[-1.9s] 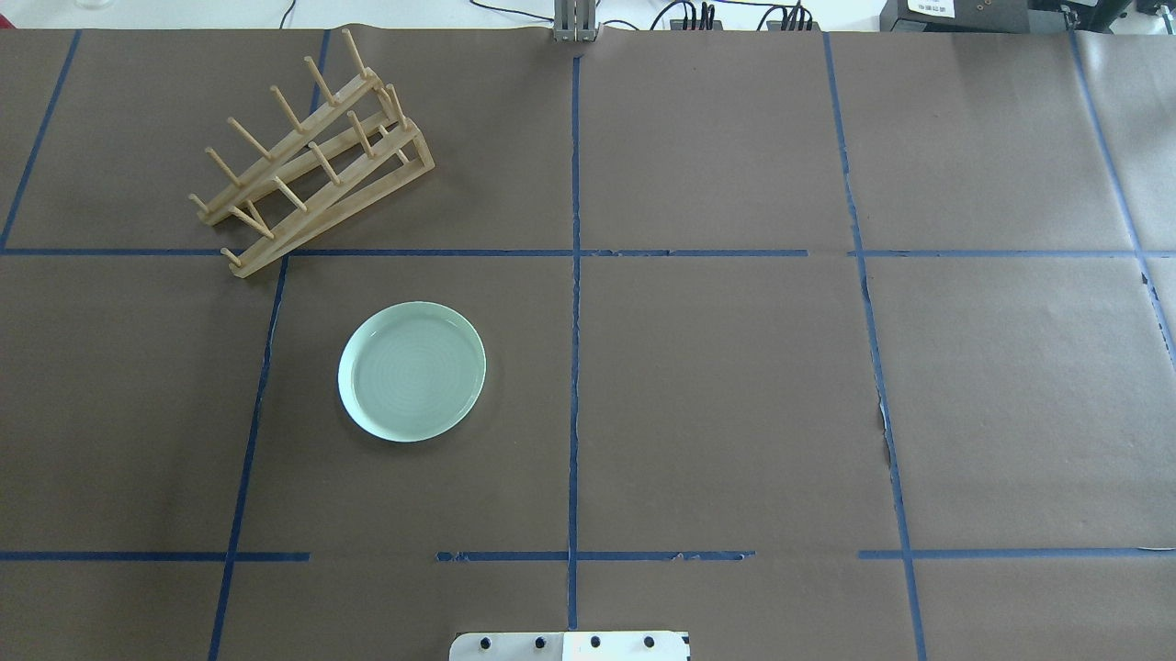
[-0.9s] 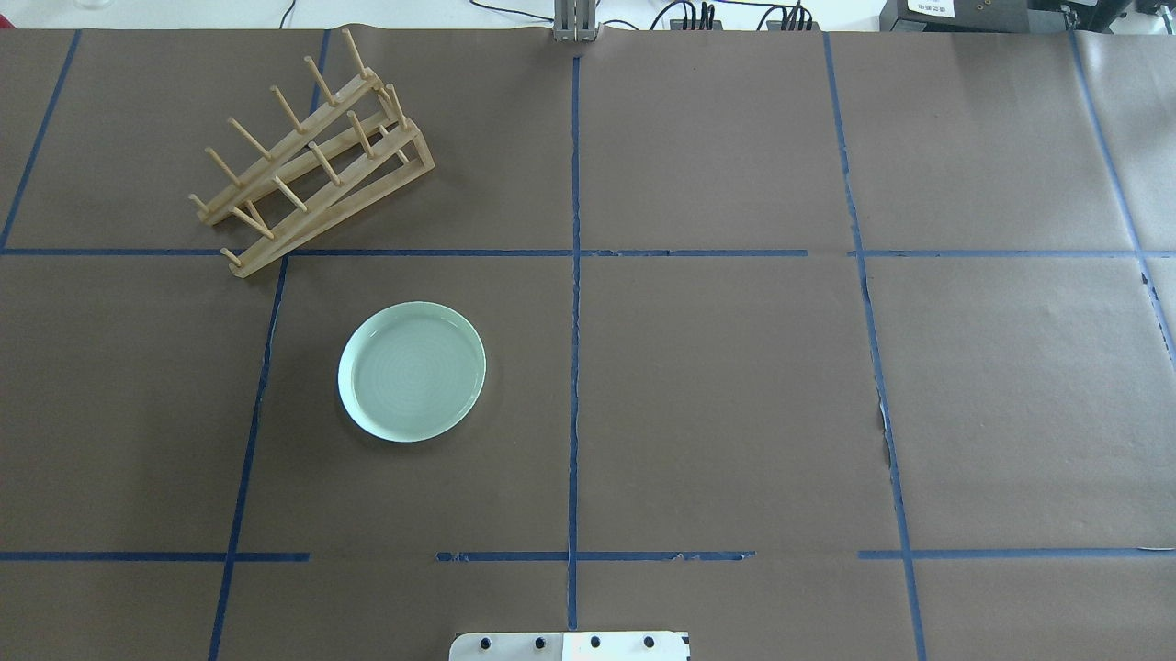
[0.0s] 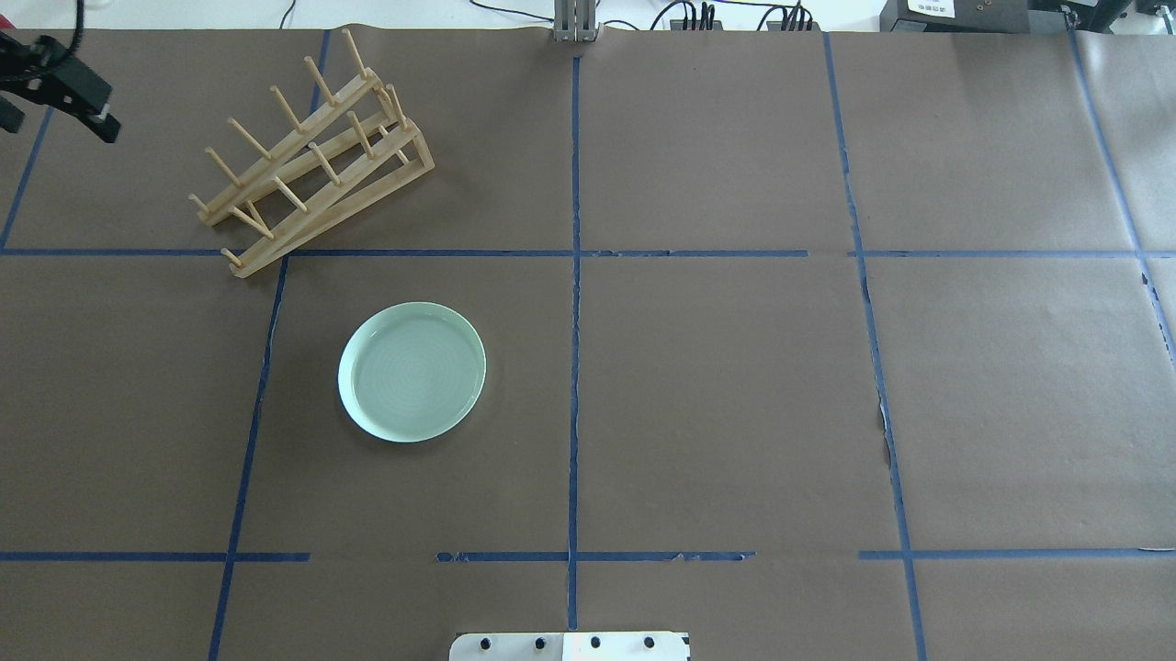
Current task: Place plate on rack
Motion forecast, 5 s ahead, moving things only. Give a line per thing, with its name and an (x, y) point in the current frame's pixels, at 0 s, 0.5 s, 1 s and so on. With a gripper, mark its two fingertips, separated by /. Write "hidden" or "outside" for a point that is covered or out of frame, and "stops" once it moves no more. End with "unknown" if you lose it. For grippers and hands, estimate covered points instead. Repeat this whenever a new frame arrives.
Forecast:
pale green plate: (412, 371) (412, 371) (412, 371) (412, 371) (412, 371) (412, 371) (412, 371) (406, 374) (389, 355) (312, 244) (242, 110)
robot's left gripper: (136, 160)/(224, 162) (294, 242)/(381, 235) (383, 307)/(461, 296) (423, 348)/(494, 340) (440, 376)/(504, 368) (452, 381)/(508, 375) (468, 381)/(495, 378) (474, 381)/(488, 379) (476, 366)/(480, 365) (392, 220)/(394, 220) (280, 20)/(283, 19)

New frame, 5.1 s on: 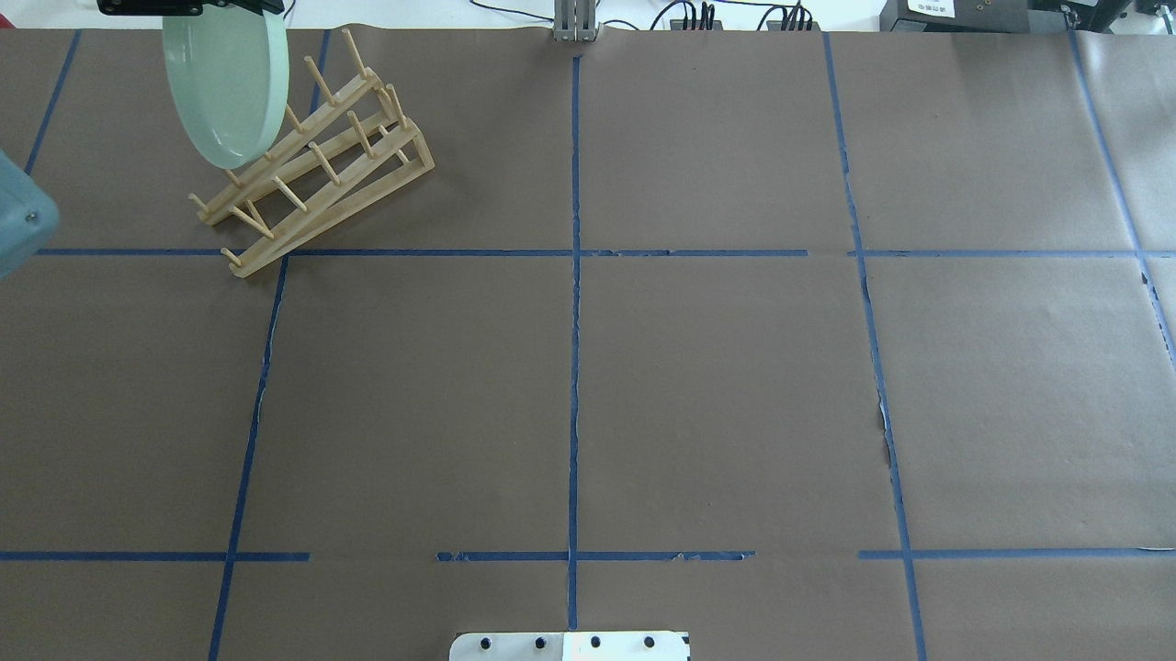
pale green plate: (226, 72) (282, 38) (302, 19) (308, 4) (312, 0) (329, 11) (339, 26) (347, 52) (345, 65) (345, 74) (352, 81)
robot's left gripper: outside outside outside outside outside outside outside outside (336, 11)/(336, 9) (335, 21)/(336, 18) (335, 40)/(342, 15)

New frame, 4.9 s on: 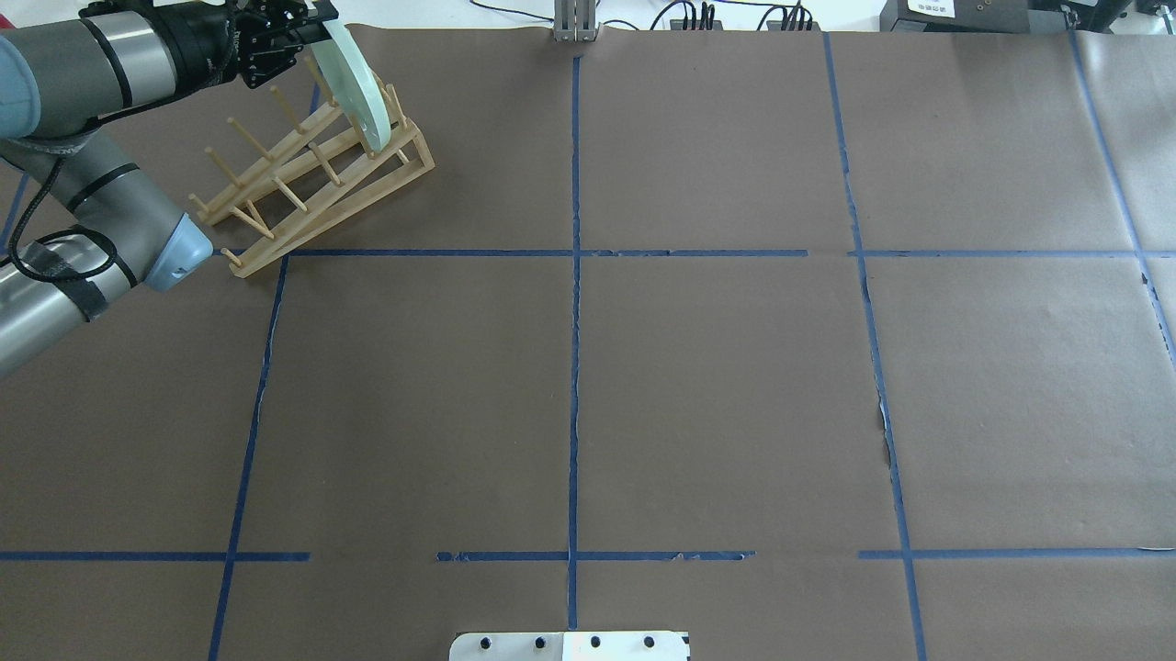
robot's left gripper: (336, 32)/(340, 17) (318, 59)/(339, 7) (262, 40)/(308, 5) (139, 51)/(207, 48) (29, 91)/(107, 116) outside outside outside outside stops

